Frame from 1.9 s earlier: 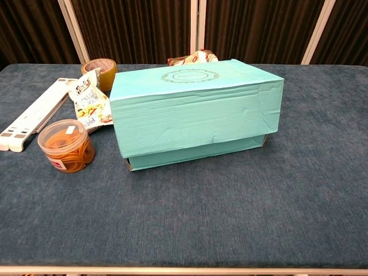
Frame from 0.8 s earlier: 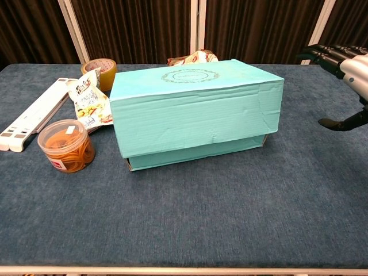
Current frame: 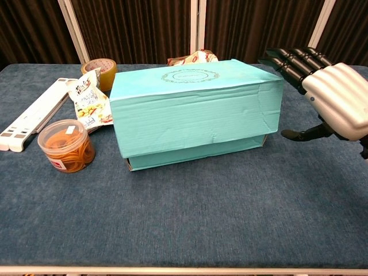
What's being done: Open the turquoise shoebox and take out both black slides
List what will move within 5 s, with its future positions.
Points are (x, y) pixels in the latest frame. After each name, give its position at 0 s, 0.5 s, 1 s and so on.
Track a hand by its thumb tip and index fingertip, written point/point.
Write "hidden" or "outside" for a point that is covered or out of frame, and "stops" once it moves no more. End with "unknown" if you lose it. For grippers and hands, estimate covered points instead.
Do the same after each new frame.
turquoise shoebox: (194, 112) (194, 112) (194, 112) (194, 112) (192, 110) (187, 106) (187, 94) (184, 80) (185, 76) (183, 75) (181, 76)
five-fingered robot hand: (281, 133)/(258, 60) (272, 140)/(248, 70) (267, 139)/(241, 73) (264, 137)/(235, 72) (259, 128)/(232, 63) (258, 111)/(234, 49) (260, 87)/(240, 22) (251, 52)/(237, 0) (236, 2)/(224, 0) (218, 2)/(204, 0) outside

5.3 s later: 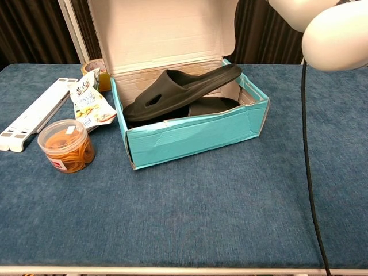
turquoise shoebox: (179, 76) (182, 92) stops
black slide sandal: (181, 94) (181, 93) (181, 93) (181, 93) (181, 93) (180, 92) (179, 84) (184, 51) (212, 1) (286, 4) (335, 32)
five-fingered robot hand: outside (208, 8)/(193, 0) (233, 51)/(202, 0) (258, 83)/(214, 39) (242, 89)/(202, 48) (223, 91)/(192, 57) (209, 78)/(196, 63) (212, 51)/(198, 33) (236, 12)/(221, 0) outside outside

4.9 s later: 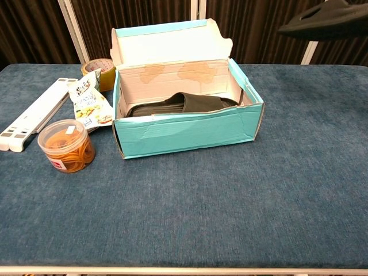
black slide sandal: (336, 20) (330, 78) (338, 100) (327, 113) stops
black slide sandal: (183, 109) (183, 109) (183, 109) (183, 109) (183, 109) (183, 109) (183, 109) (184, 109) (183, 105) (184, 97) (180, 79)
five-fingered robot hand: outside outside outside (303, 66)/(268, 23) (231, 85)/(197, 50) (209, 106)/(176, 72) (206, 114)/(173, 83) (204, 116)/(175, 95) (200, 114)/(175, 93) (194, 103)/(172, 80) (192, 86)/(168, 62)

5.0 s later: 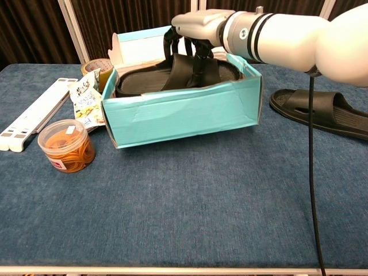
turquoise shoebox: (181, 85) (179, 85) (184, 91) (181, 84) (175, 75) (172, 80) (170, 82) (164, 82) (167, 86) stops
black slide sandal: (180, 79) (179, 79) (184, 92) (181, 82) (173, 65) (171, 67) (171, 76) (166, 82) (167, 83) (184, 50) (235, 22)
five-fingered robot hand: (192, 86)/(168, 62) (192, 86)/(167, 62) (202, 100)/(180, 78) (202, 87)/(173, 70) (197, 72)/(164, 52) (196, 74)/(165, 55) (190, 88)/(173, 61) (183, 96)/(176, 67) (183, 97)/(179, 68) (196, 57)/(190, 35) (247, 26)/(239, 9)

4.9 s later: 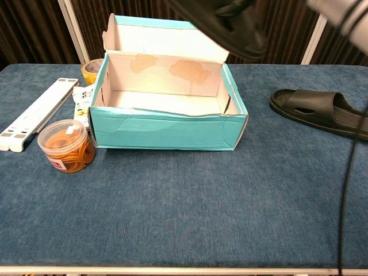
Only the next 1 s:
black slide sandal: (210, 12) (333, 62) (339, 109)
five-fingered robot hand: (218, 13)/(210, 0) (362, 77)/(354, 43) (367, 122)/(357, 89)

